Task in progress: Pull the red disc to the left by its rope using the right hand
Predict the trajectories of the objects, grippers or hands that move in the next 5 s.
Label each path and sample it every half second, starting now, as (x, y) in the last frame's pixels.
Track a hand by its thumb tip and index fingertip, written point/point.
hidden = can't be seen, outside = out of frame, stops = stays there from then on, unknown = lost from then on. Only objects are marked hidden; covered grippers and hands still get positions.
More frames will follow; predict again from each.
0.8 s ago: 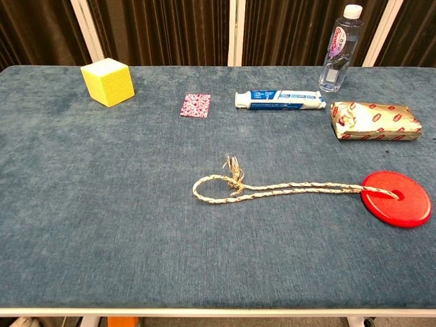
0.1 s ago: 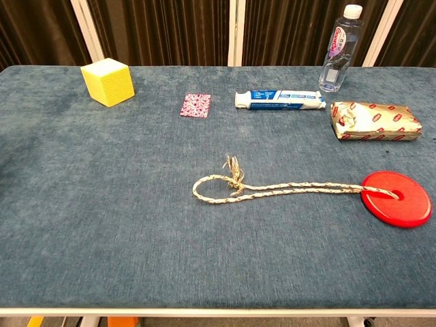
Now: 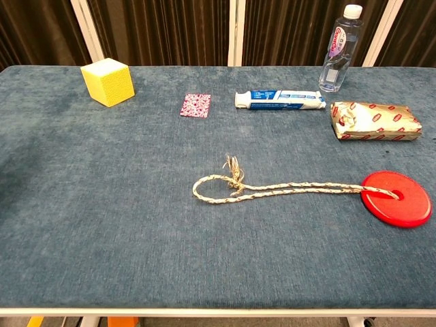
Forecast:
red disc: (396, 199) (396, 199) (396, 199) (396, 199) (396, 199) (396, 199) (396, 199) (396, 199) (392, 198) (319, 192) (169, 175)
knotted beige rope: (279, 187) (279, 187) (279, 187) (279, 187) (279, 187) (280, 188) (280, 188) (281, 186) (275, 178) (203, 158) (83, 137)
five-fingered robot hand: outside (154, 210)/(223, 145) (177, 205)/(239, 144) (202, 203)/(255, 147) (211, 198)/(256, 153) (208, 192)/(237, 164) (204, 191)/(211, 177) (207, 186)/(207, 175) (193, 168)/(191, 161) (105, 128)/(104, 123) outside

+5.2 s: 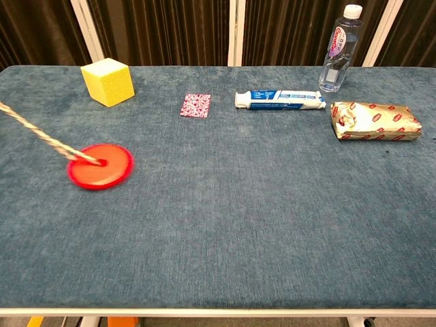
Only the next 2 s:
red disc: (100, 166) (44, 155) stops
knotted beige rope: (33, 129) (14, 145) (30, 138) (59, 128) (64, 131)
robot's left hand: outside outside outside (7, 96) outside

